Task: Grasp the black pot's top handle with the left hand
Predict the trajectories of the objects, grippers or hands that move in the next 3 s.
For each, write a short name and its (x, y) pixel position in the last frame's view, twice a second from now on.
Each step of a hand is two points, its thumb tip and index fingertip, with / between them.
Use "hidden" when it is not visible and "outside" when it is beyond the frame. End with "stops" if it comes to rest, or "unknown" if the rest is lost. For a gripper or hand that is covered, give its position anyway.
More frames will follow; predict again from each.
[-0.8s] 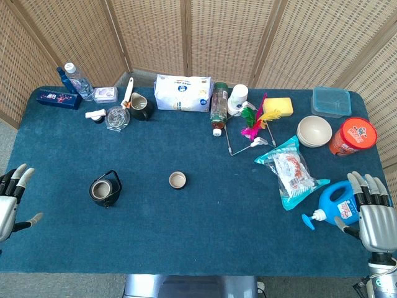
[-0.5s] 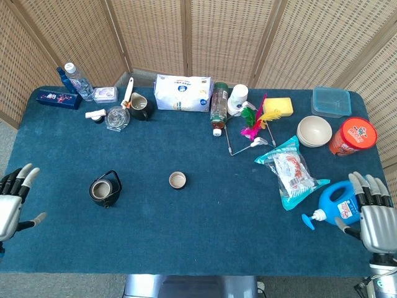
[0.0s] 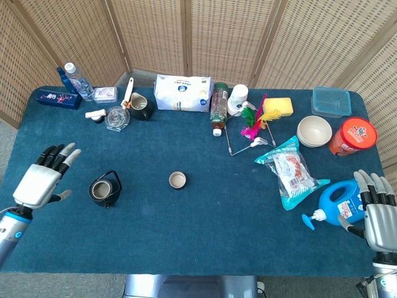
black pot with top handle: (105, 190) (105, 190) (105, 190) (106, 191) (106, 193) (105, 201) (104, 199)
left hand: (70, 191)/(80, 150) (97, 188)/(110, 150) (101, 188)/(119, 147) (110, 186)/(130, 148) (117, 185)/(135, 155) (116, 187)/(120, 180) (114, 184)/(117, 178)
right hand: (339, 217)/(355, 173) (341, 215)/(358, 172) (341, 215)/(359, 172) (343, 214)/(363, 171) stops

